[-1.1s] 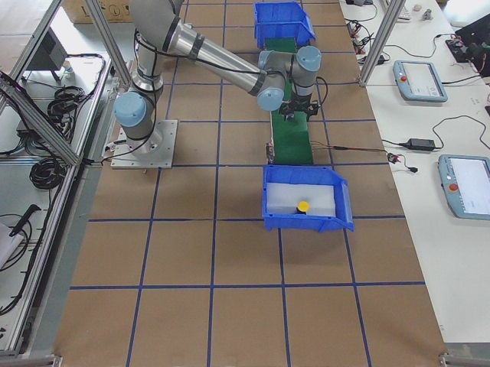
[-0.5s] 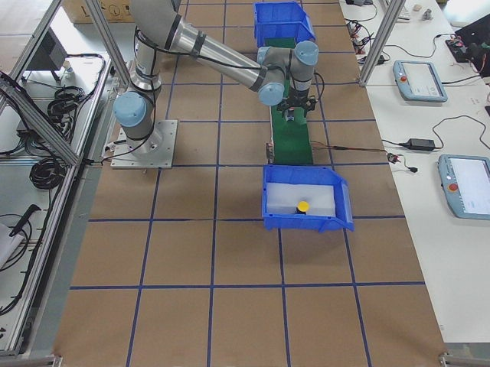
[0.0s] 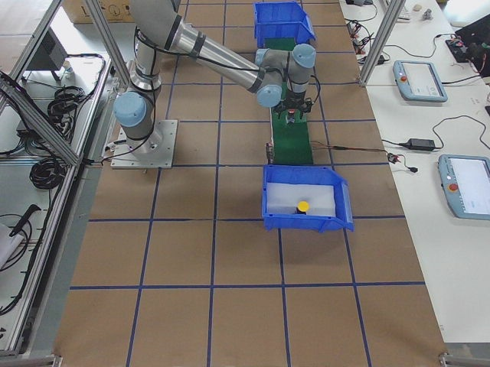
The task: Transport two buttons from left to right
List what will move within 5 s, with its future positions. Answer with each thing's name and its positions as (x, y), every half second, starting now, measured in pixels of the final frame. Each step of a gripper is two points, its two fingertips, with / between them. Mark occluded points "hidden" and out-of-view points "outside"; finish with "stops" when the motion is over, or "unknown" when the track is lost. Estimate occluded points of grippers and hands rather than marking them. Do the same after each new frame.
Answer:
red push button: (290, 115) (294, 115) (298, 116) (305, 140) (307, 161) (305, 175) (303, 189) stops
robot gripper: (279, 118)/(302, 118) (286, 117)/(301, 117) (293, 119)/(302, 119) (300, 144)/(309, 144) (301, 165)/(314, 165) (297, 179)/(313, 180) (293, 193)/(312, 194) (290, 155)/(312, 158) (287, 115)/(311, 119) (284, 75)/(311, 80) (281, 62)/(298, 71)

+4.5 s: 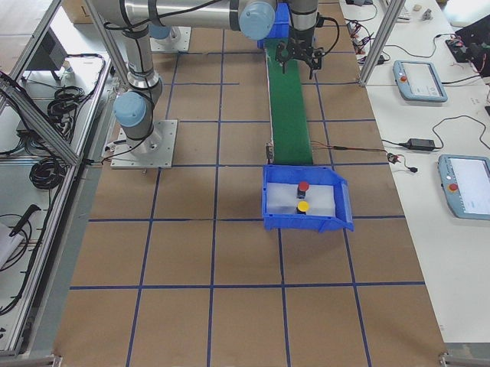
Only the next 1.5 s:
robot gripper: (284, 73)/(311, 78) (281, 62)/(297, 70) (278, 51)/(284, 62) (276, 43)/(274, 57)

